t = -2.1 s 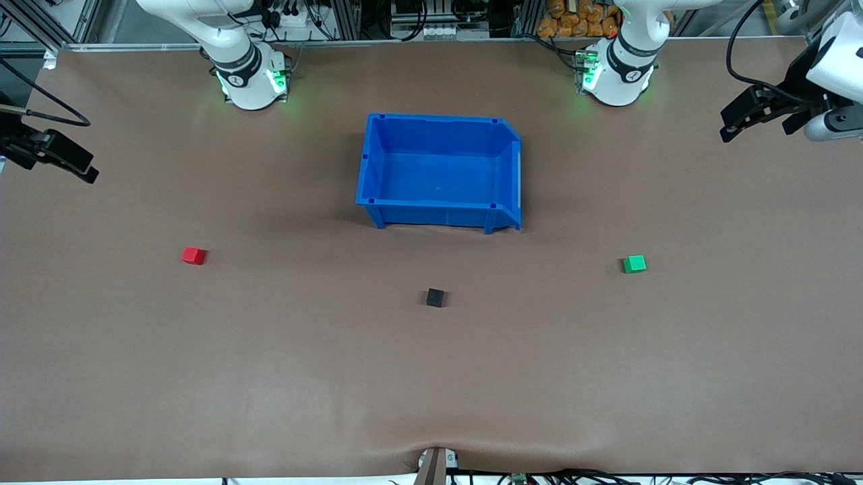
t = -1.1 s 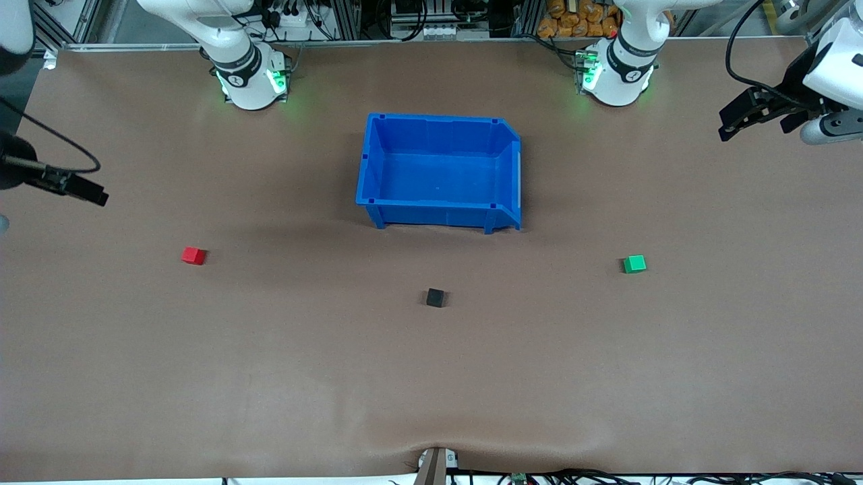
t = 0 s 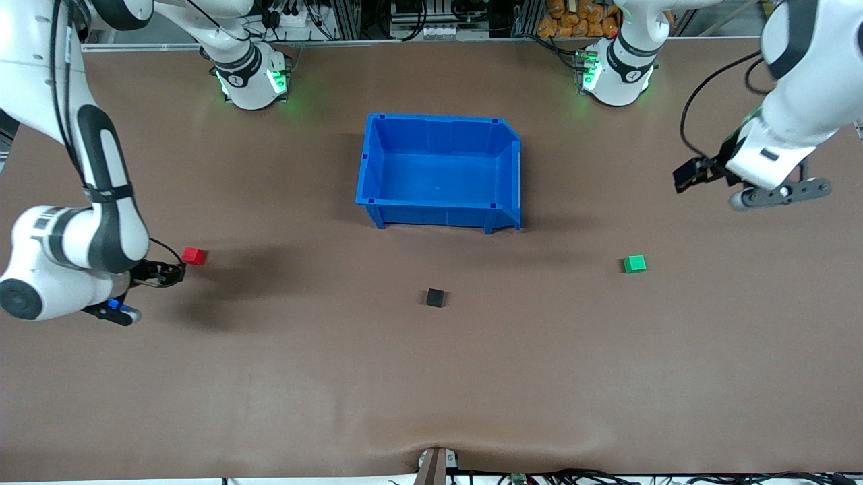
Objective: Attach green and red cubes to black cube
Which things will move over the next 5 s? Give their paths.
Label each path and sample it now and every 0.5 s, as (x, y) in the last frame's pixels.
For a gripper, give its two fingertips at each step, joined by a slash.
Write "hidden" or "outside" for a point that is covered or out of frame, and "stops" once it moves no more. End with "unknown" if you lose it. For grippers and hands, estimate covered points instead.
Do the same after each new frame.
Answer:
red cube: (194, 256) (196, 256) (200, 255) (263, 288) (325, 309) (377, 307) (408, 298) (418, 295) stops
green cube: (634, 264) (634, 264) (634, 264) hidden hidden (634, 264) (634, 264) (634, 263) (626, 267) (610, 276) (584, 289)
robot's left gripper: (683, 190)/(731, 183) (648, 231)/(687, 223) (626, 251)/(661, 245) (630, 270)/(663, 263) (627, 276)/(655, 270) (633, 275)/(659, 270) (633, 275)/(657, 269) (634, 273)/(648, 270) (629, 275)/(643, 271) (611, 284)/(622, 276) (590, 300)/(598, 288)
robot's right gripper: (145, 252)/(181, 265) (174, 254)/(202, 264) (192, 253)/(205, 259) (246, 270)/(253, 285) (328, 306)/(326, 323) (383, 295)/(380, 311) (410, 292)/(406, 307) (423, 280)/(419, 300) (392, 300)/(383, 336) (273, 325)/(268, 367) (117, 257)/(132, 299)

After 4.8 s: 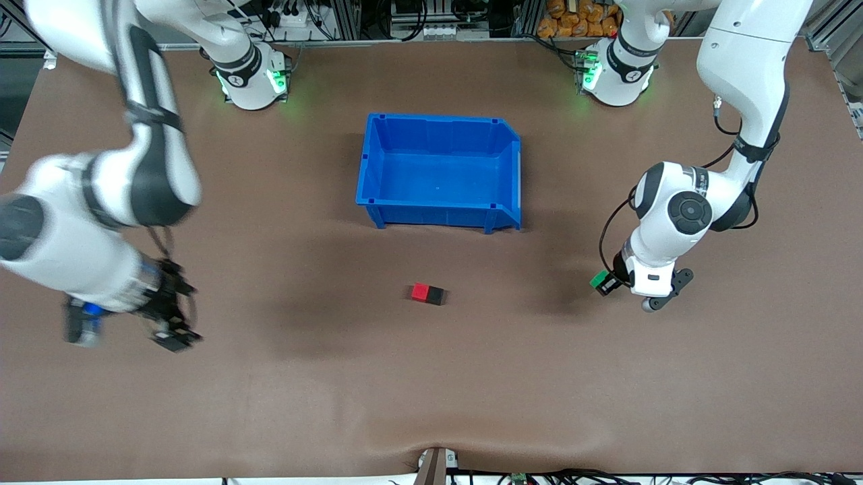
green cube: (601, 280) (563, 299) (530, 309) (502, 307) (481, 303) (459, 299) (448, 295) stops
robot's left gripper: (604, 292)/(615, 283) (562, 311)/(569, 298) (538, 317)/(544, 303) (506, 317)/(511, 303) (475, 309)/(478, 294) (460, 303)/(462, 289) (452, 301)/(452, 287) (455, 297)/(455, 283) (456, 297)/(457, 282) (458, 298)/(458, 279) (465, 306)/(465, 270)
robot's right gripper: (191, 295)/(196, 339) (55, 204)/(91, 233) (39, 176)/(86, 188) (40, 178)/(90, 188) (39, 176)/(90, 186) (24, 170)/(76, 180) stops

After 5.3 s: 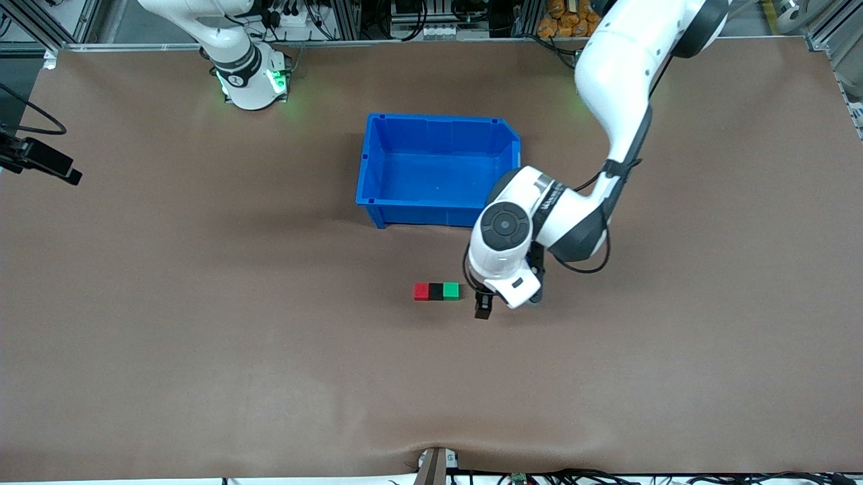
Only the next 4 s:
robot's left gripper: (482, 305)/(485, 267) (527, 296)/(540, 255) (590, 270)/(617, 231) (654, 237)/(698, 208) (704, 197)/(757, 176) (715, 169)/(770, 155) (726, 145)/(785, 137) stops

